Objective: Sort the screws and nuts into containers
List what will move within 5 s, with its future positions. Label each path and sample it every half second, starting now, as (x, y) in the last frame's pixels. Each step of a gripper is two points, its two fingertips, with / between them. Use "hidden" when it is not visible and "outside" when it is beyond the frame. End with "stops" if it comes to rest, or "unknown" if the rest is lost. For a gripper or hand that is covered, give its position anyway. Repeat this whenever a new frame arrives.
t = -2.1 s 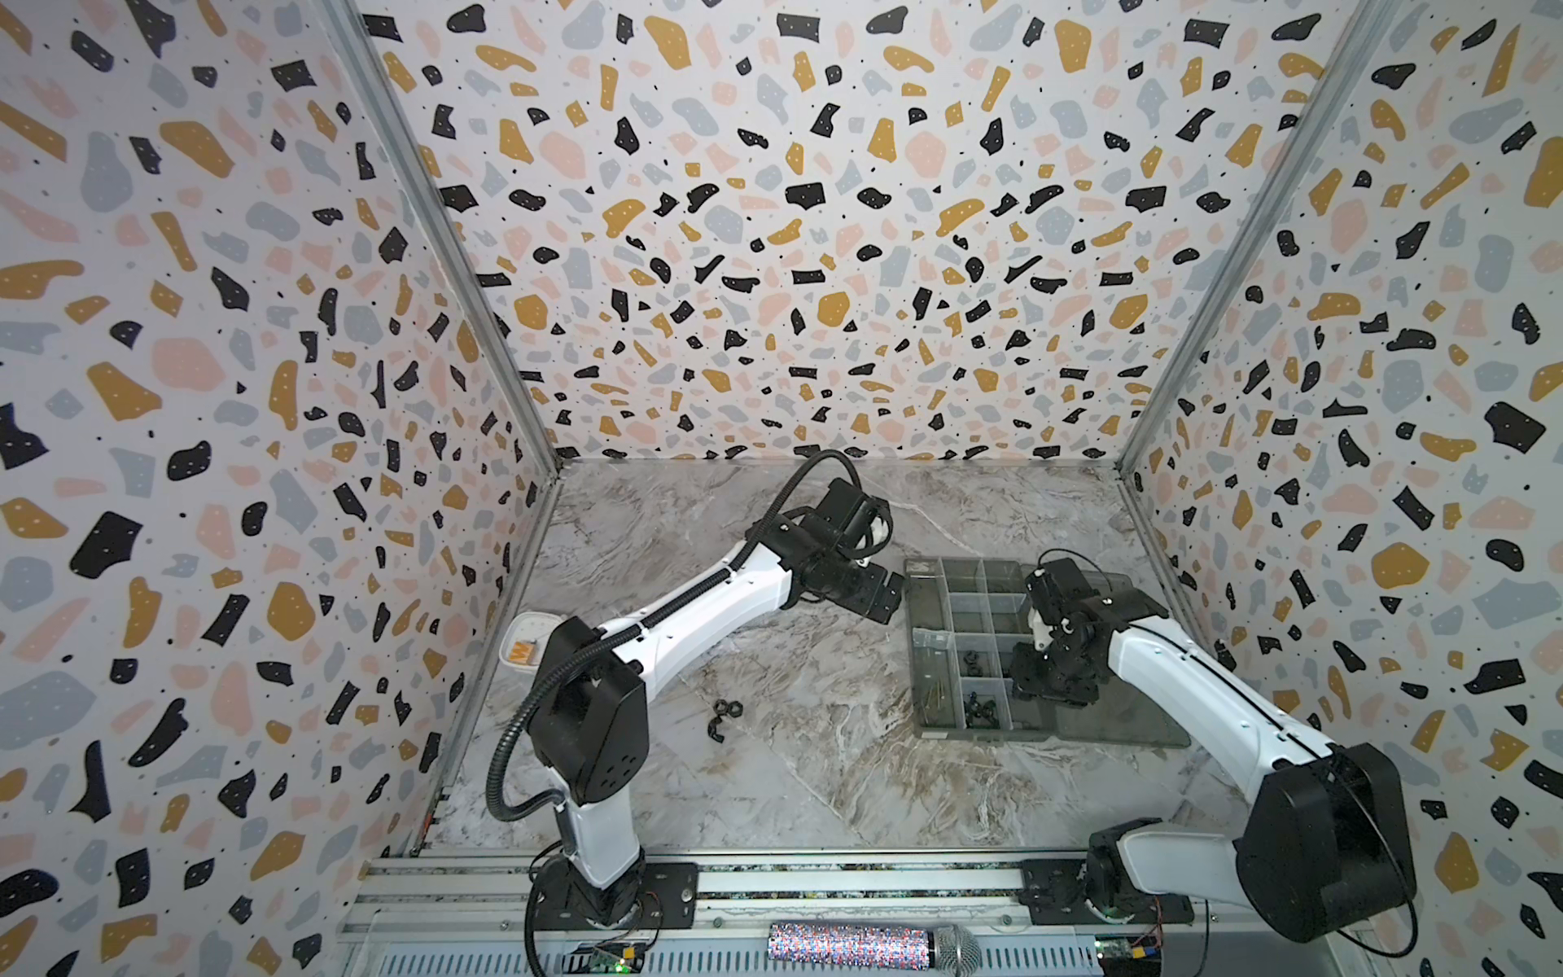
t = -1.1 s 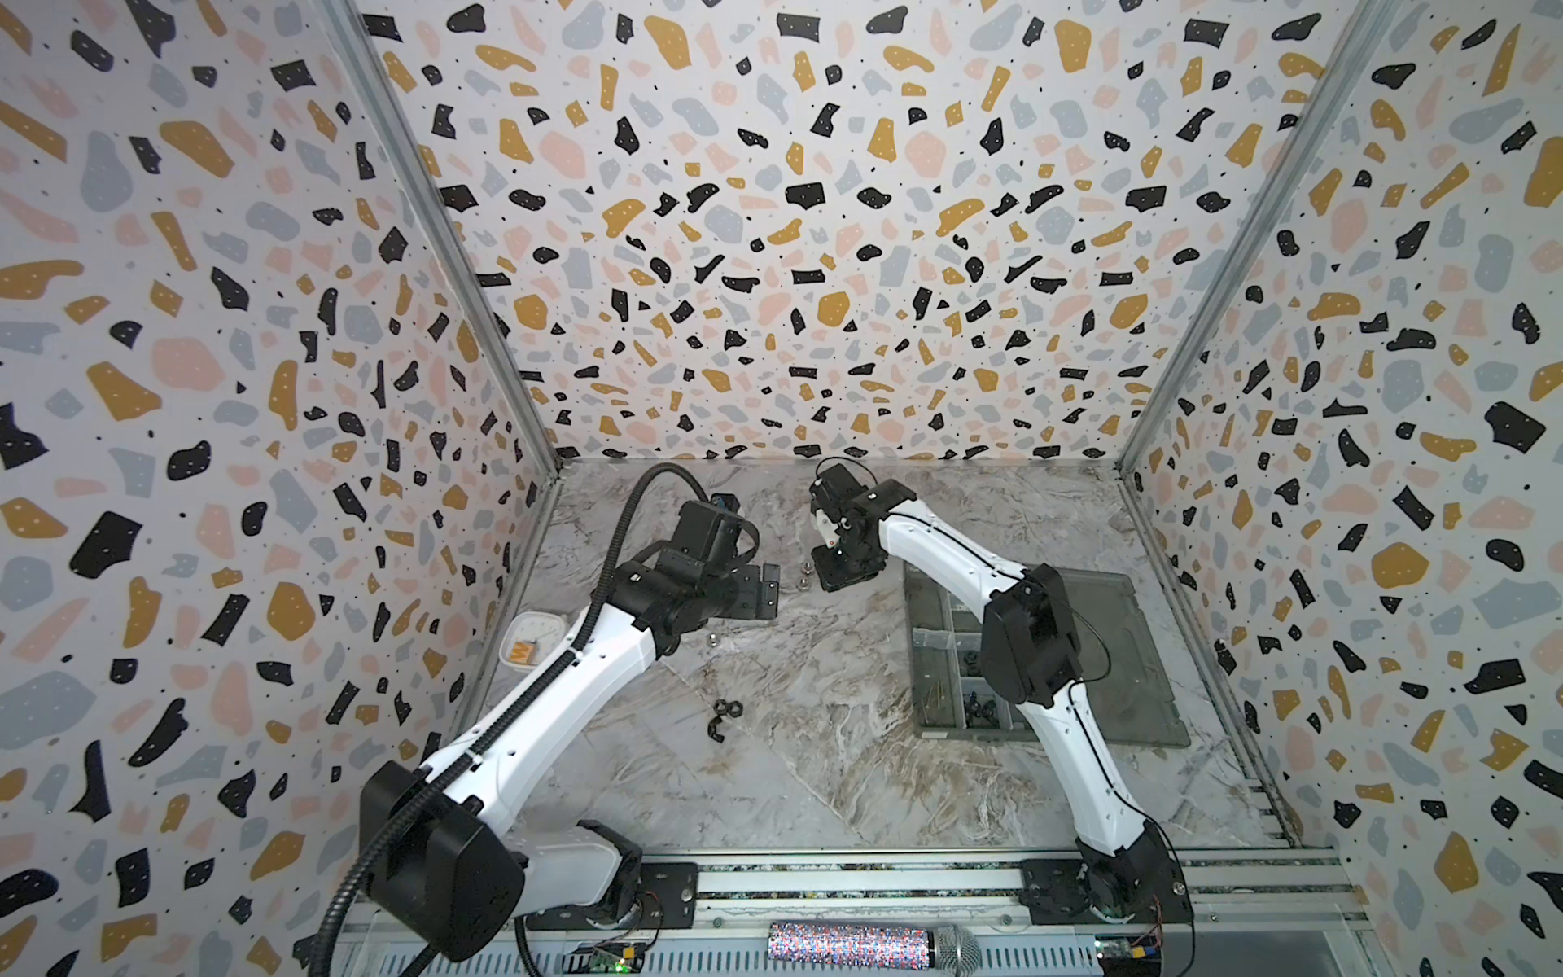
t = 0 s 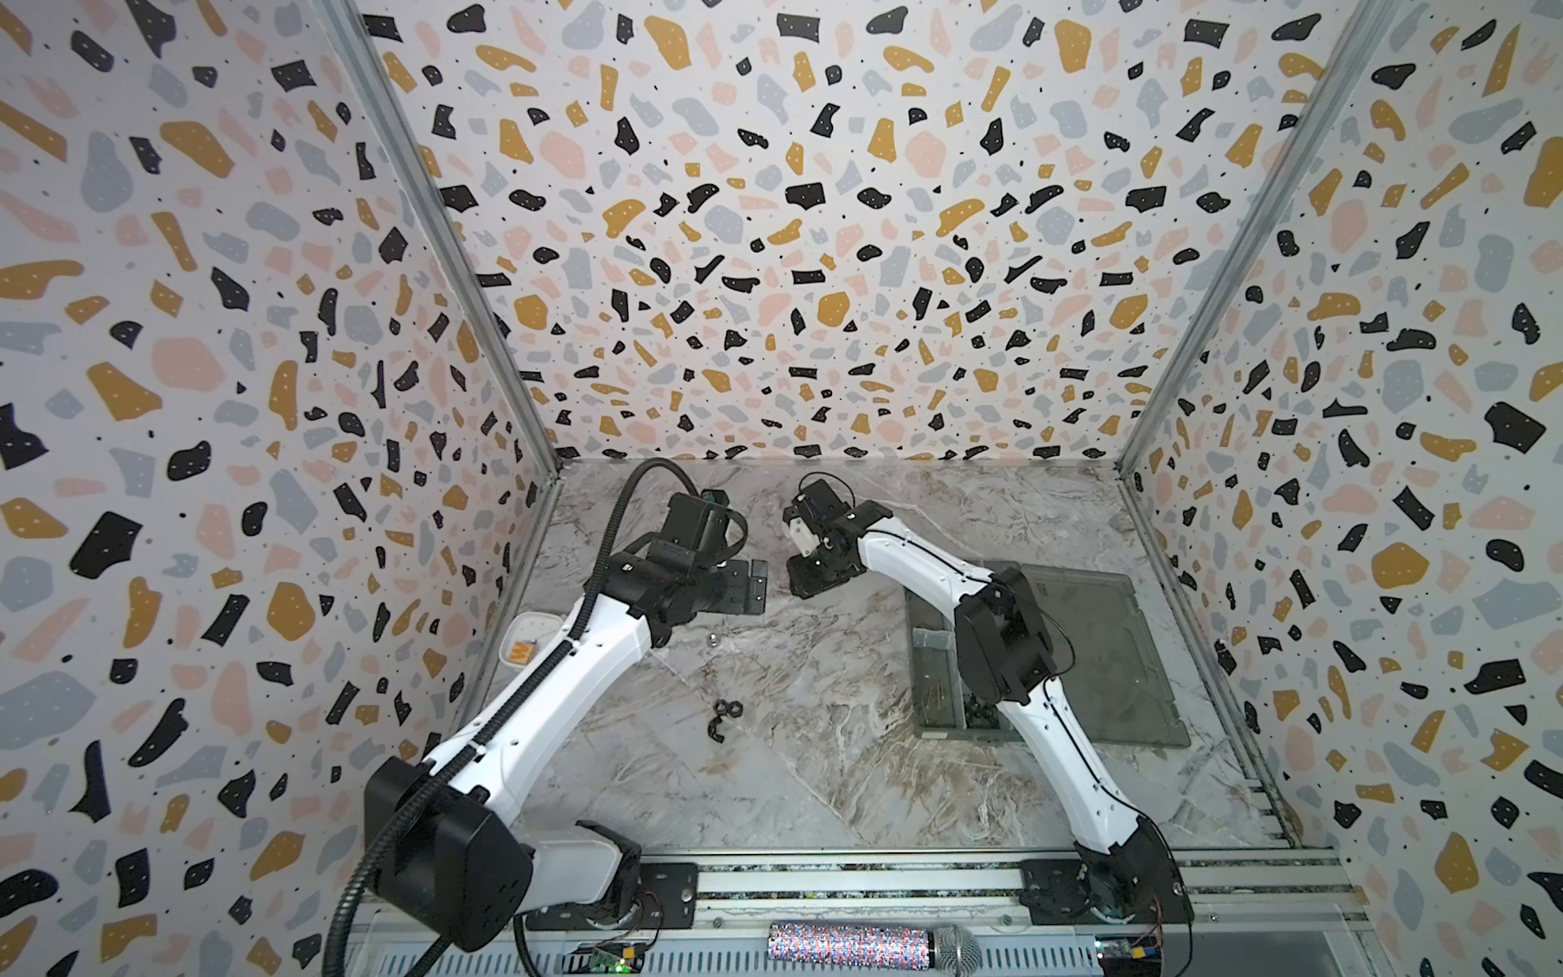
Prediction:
robot's left gripper: (699, 577)/(762, 580) (698, 575)/(761, 579) (697, 574)/(760, 578) (705, 575)/(767, 578) (725, 578)/(784, 580) (773, 562)/(828, 565) (813, 558)/(867, 564) (817, 554)/(871, 560) (811, 555)/(864, 564) (784, 550)/(839, 558) (742, 562)/(800, 566)
robot's right gripper: (790, 592)/(811, 584) (793, 591)/(809, 584) (796, 590)/(808, 585) (821, 605)/(833, 599) (878, 604)/(891, 599) (969, 651)/(985, 647) (1020, 695)/(1037, 696) (1021, 714)/(1038, 716) (1006, 689)/(1035, 691) (985, 663)/(1006, 663) (961, 644)/(976, 642)

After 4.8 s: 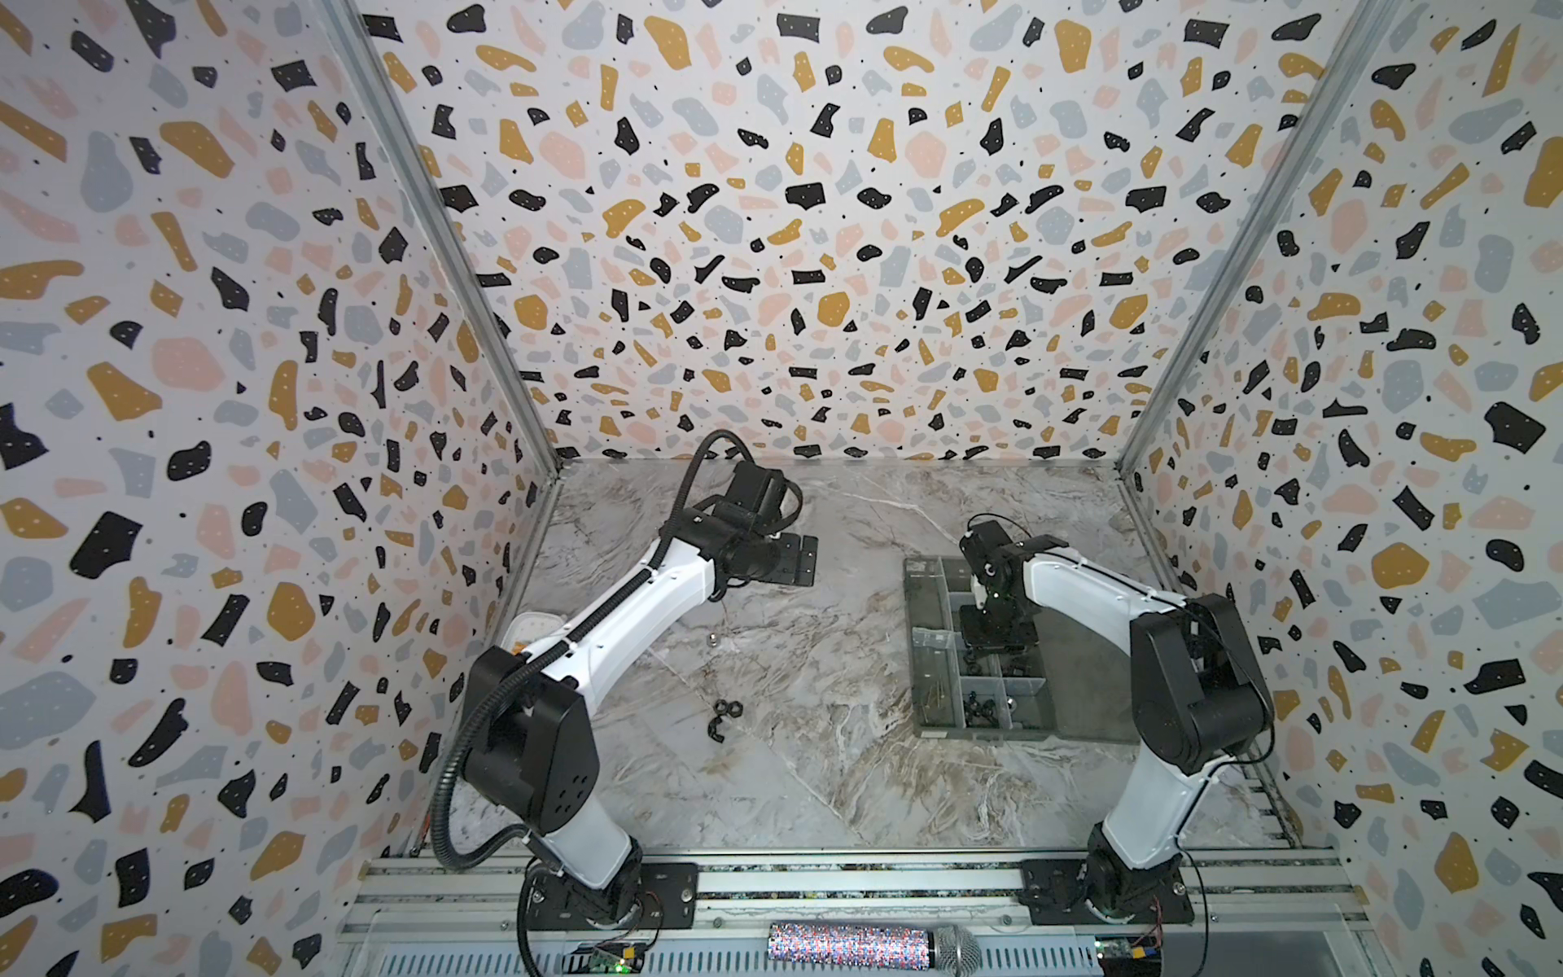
grey compartment box with lid: (1040, 650) (989, 620) (965, 613) stops
robot's left gripper: (756, 556)/(813, 561) (723, 564)/(782, 567) (711, 565)/(769, 566) (747, 553)/(797, 557) (777, 555)/(825, 562) (782, 556)/(820, 562) (790, 560)/(819, 563) (798, 563)/(816, 565) (803, 565)/(814, 566) (799, 557)/(809, 559) (864, 562)/(876, 565)
robot's right gripper: (975, 655)/(991, 654) (928, 630)/(942, 628) (904, 624)/(926, 620) (942, 573)/(988, 570) (951, 591)/(1009, 590) (938, 571)/(992, 570) (938, 567)/(993, 566) (937, 569)/(992, 568) (937, 569)/(992, 568) (943, 573)/(999, 572) (975, 594)/(1037, 594)

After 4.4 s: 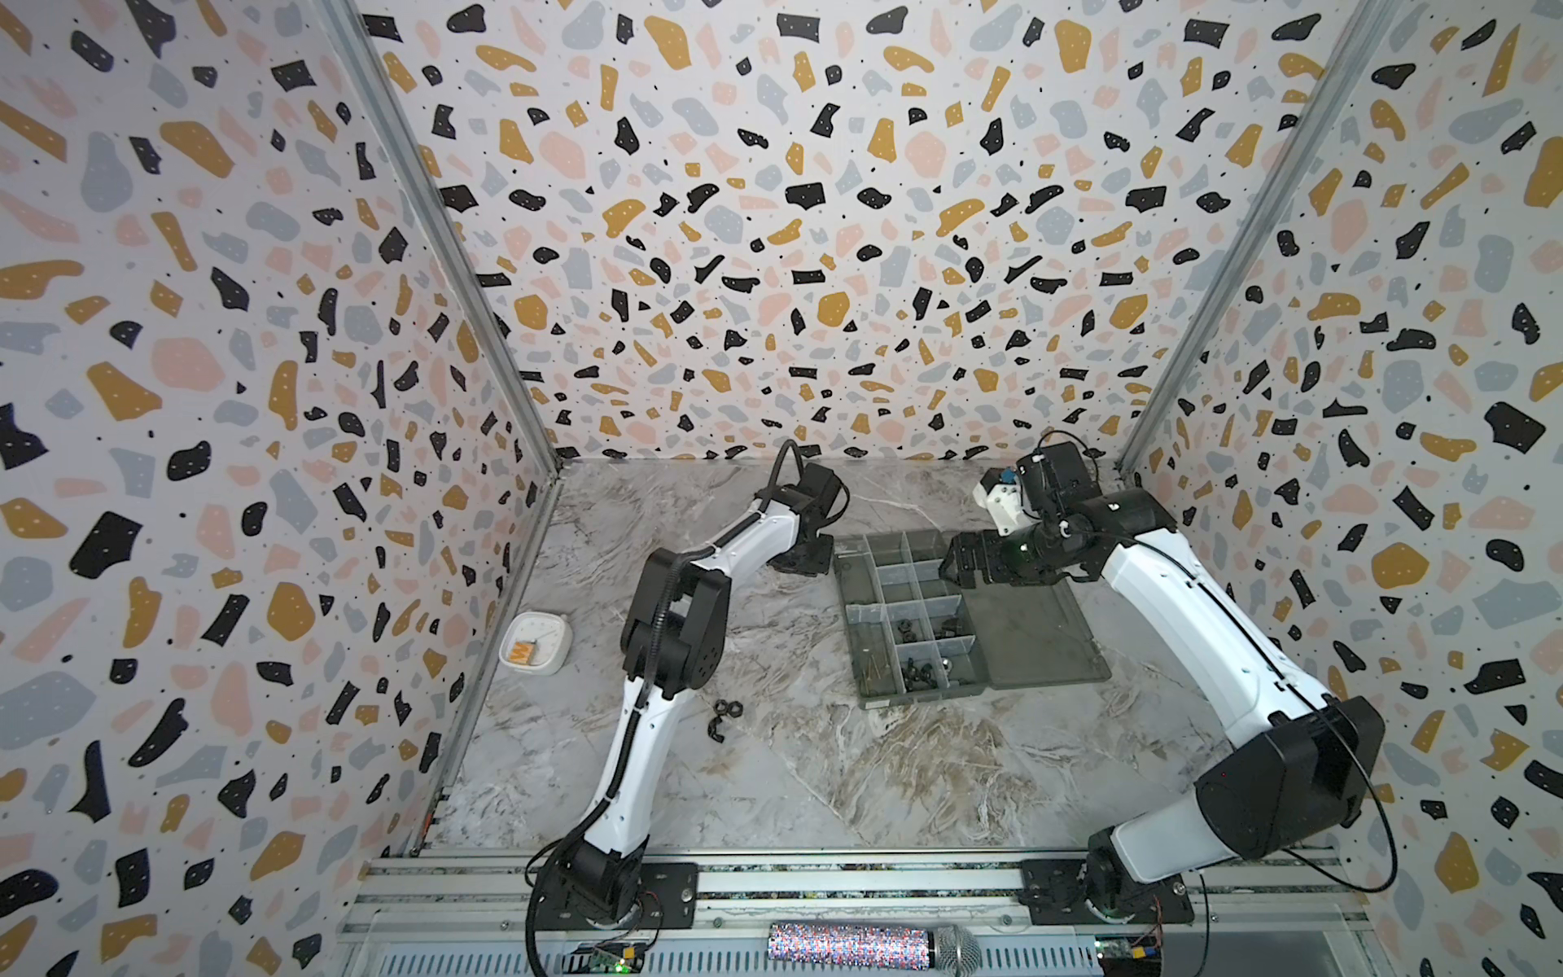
robot's left gripper: (799, 563)/(809, 564) (842, 551)/(853, 553) (920, 610)/(932, 615) (961, 659)/(973, 665) (954, 660)/(986, 678) (885, 622)/(921, 635) (754, 628)/(793, 628) (694, 631)/(729, 624) (695, 642)/(722, 636) (708, 636)/(723, 633) (711, 636)/(721, 635)
robot's right gripper: (941, 573)/(997, 572) (963, 588)/(1022, 587) (1046, 606)/(1118, 618) (1053, 611)/(1125, 625) (1057, 616)/(1131, 629) (1037, 602)/(1106, 615) (910, 589)/(971, 580) (841, 562)/(897, 546) (840, 563)/(894, 545) (844, 574)/(899, 555) (854, 587)/(909, 568)

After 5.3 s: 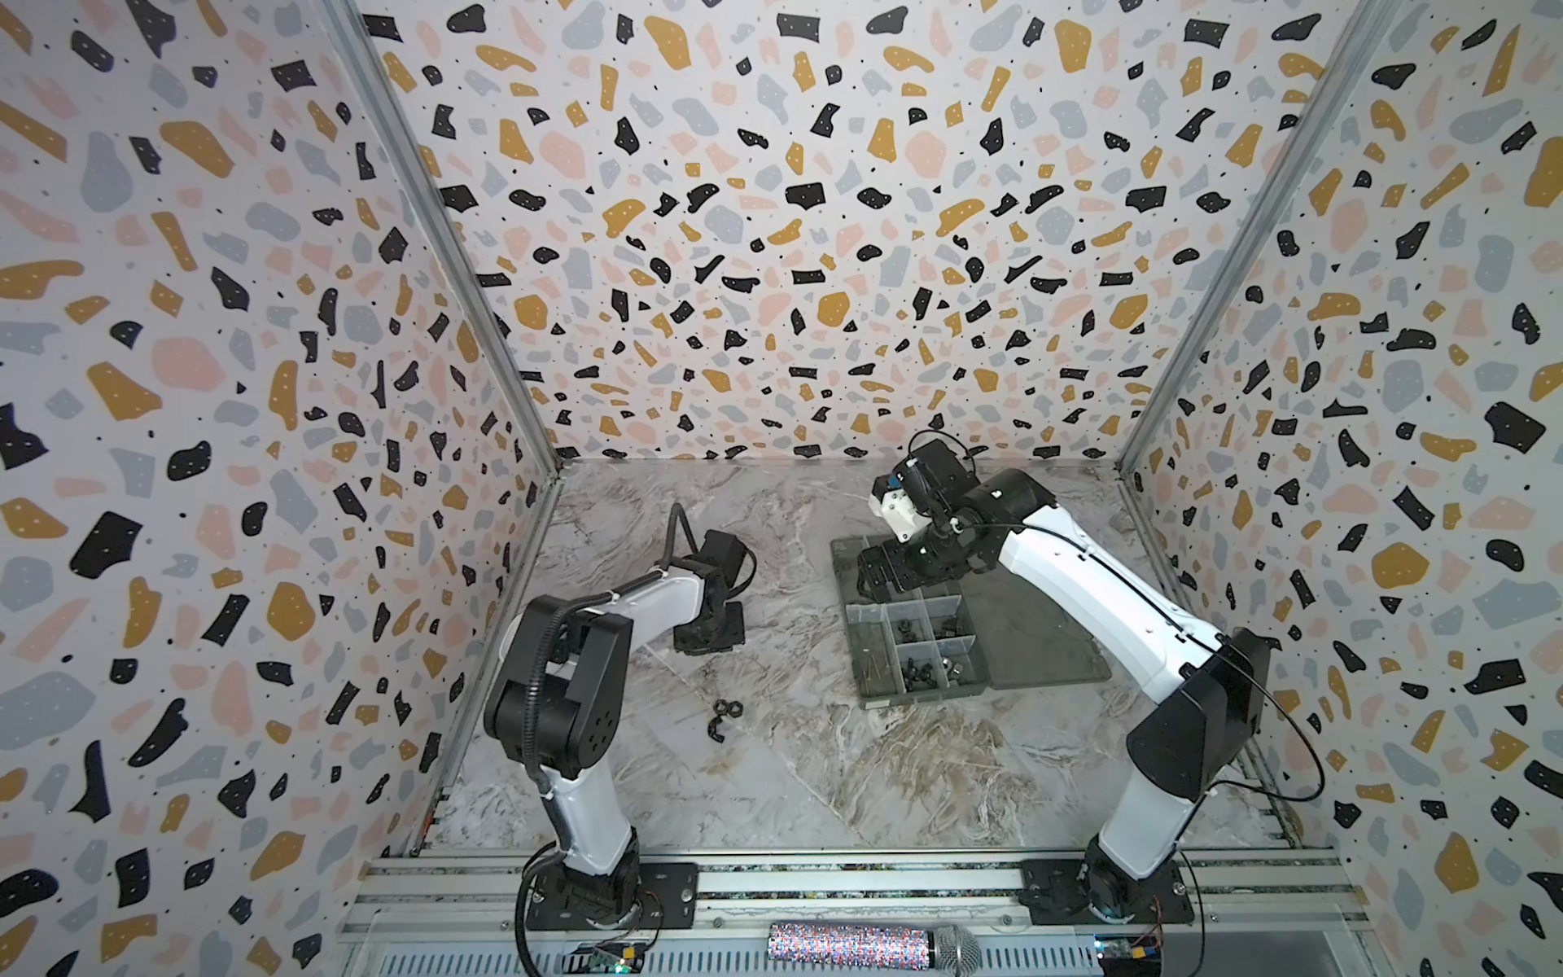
robot's left gripper: (710, 640)/(720, 638) (780, 583)/(791, 583) (919, 603)/(930, 606) (948, 642)/(960, 646) (948, 650)/(974, 659) (892, 628)/(921, 635) (754, 654)/(786, 654) (717, 683)/(748, 679) (728, 687)/(753, 685) (743, 693)/(766, 693) (744, 692)/(765, 692)
robot's right gripper: (859, 591)/(914, 572) (931, 587)/(992, 577) (1048, 615)/(1121, 629) (1068, 641)/(1144, 660) (1066, 647)/(1142, 665) (1041, 632)/(1113, 642) (919, 602)/(981, 592) (860, 592)/(917, 573) (860, 594)/(917, 574) (878, 615)/(934, 595) (895, 617)/(952, 598)

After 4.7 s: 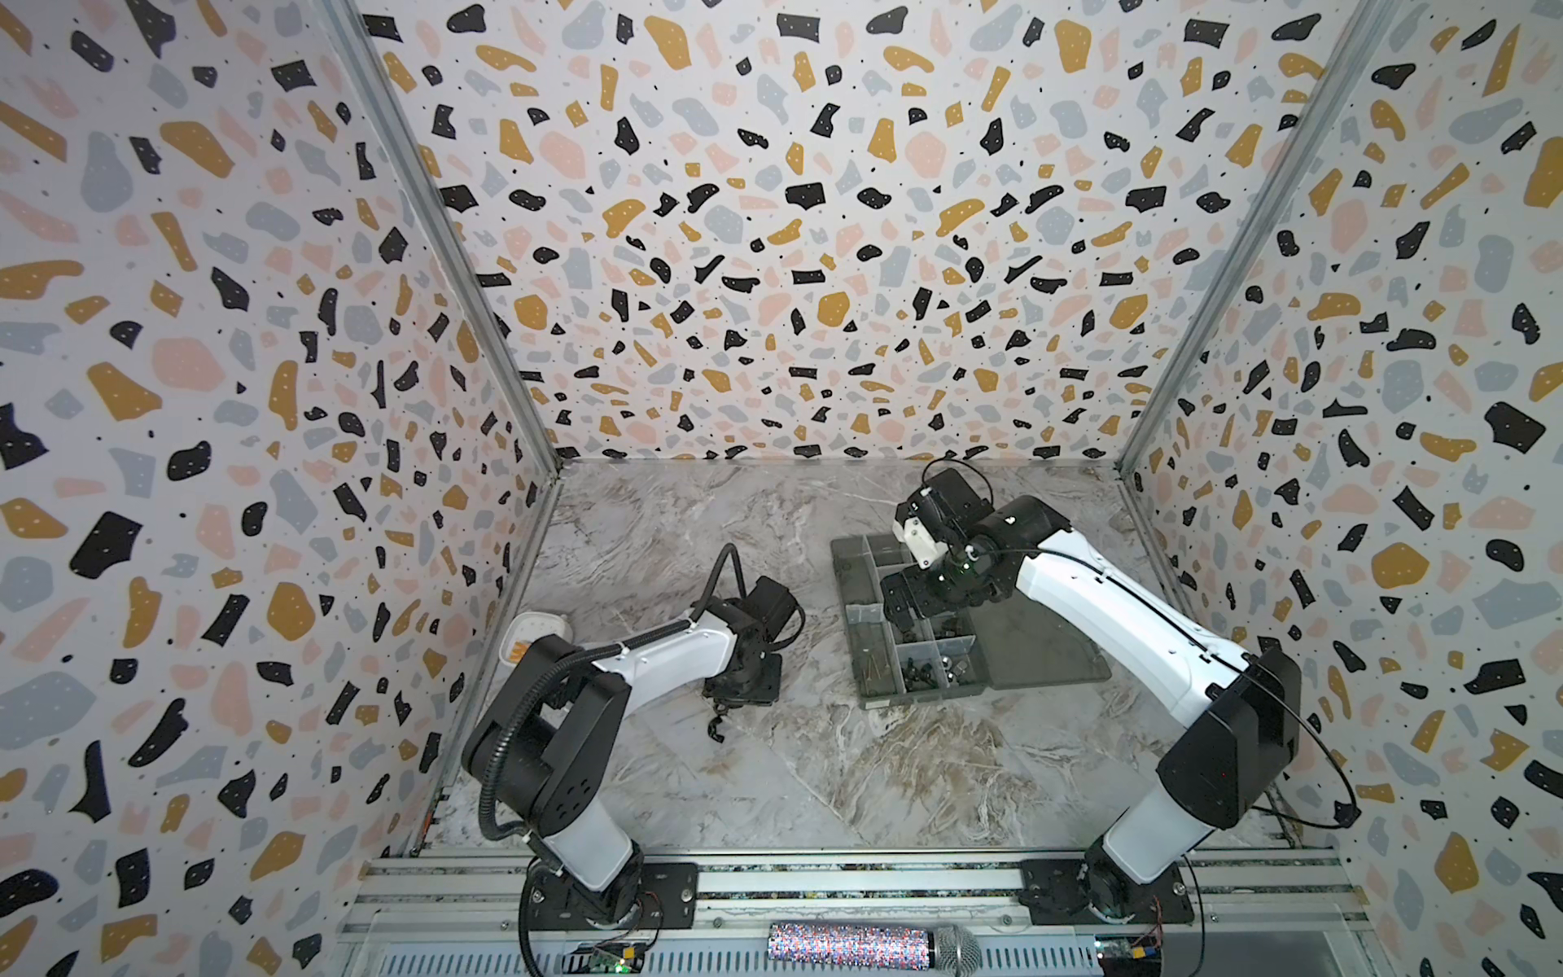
black nut: hidden (733, 718) hidden hidden hidden hidden hidden hidden hidden (909, 630) (909, 630)
robot's left gripper: (743, 692)/(766, 692) (740, 698)/(762, 698) (730, 708)/(752, 708) (727, 717)/(749, 717) (738, 704)/(747, 704) (791, 618)/(800, 619) (895, 599)/(903, 601) (911, 613)/(922, 617) (884, 605)/(916, 615) (736, 638)/(770, 638) (695, 690)/(728, 686)
robot's right gripper: (888, 614)/(945, 594) (897, 615)/(955, 597) (897, 615)/(955, 597) (899, 620)/(956, 602) (906, 616)/(964, 598) (938, 612)/(999, 599) (993, 605)/(1060, 600) (1004, 616)/(1073, 612) (997, 612)/(1064, 608) (909, 620)/(967, 605) (851, 625)/(903, 602)

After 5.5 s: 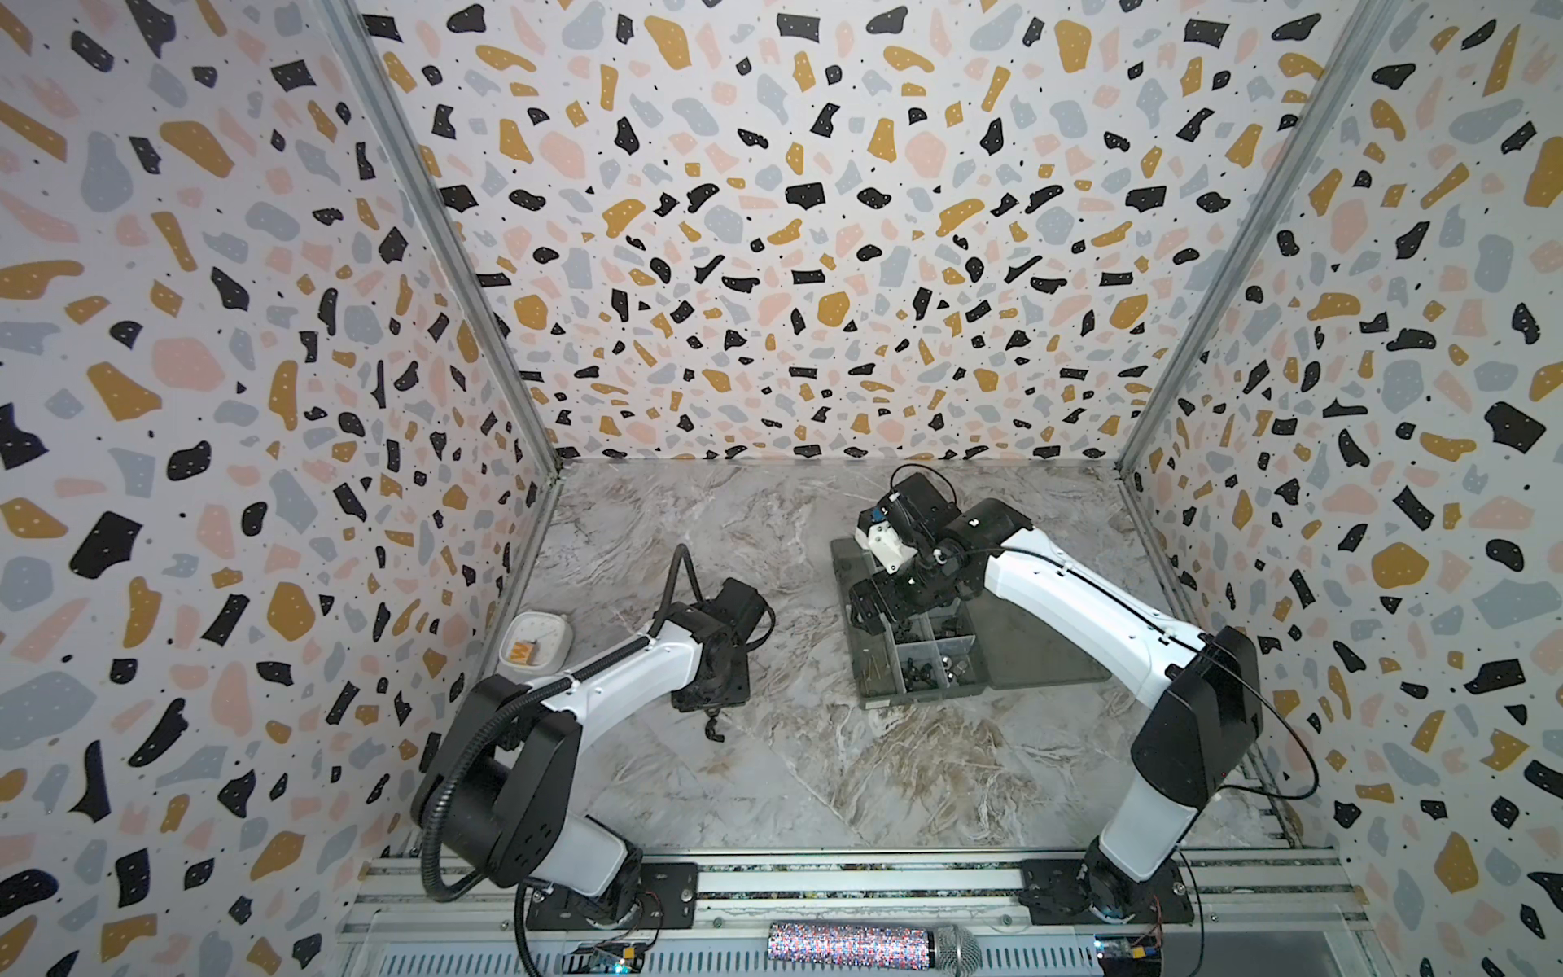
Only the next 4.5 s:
black nut: (713, 711) hidden hidden hidden hidden hidden hidden hidden hidden (906, 625)
robot's left gripper: (703, 694)/(731, 690) (706, 702)/(732, 699) (709, 705)/(732, 703) (719, 704)/(729, 703) (737, 658)/(746, 658) (803, 588)/(812, 589) (895, 599)/(903, 601) (898, 610)/(907, 613) (896, 612)/(922, 620) (840, 600)/(867, 607)
robot's right gripper: (853, 623)/(906, 599) (860, 626)/(913, 602) (860, 621)/(914, 596) (862, 622)/(916, 598) (867, 618)/(922, 594) (942, 620)/(1004, 609) (993, 638)/(1060, 638) (1001, 642)/(1069, 642) (1001, 642)/(1069, 642) (972, 622)/(1036, 619)

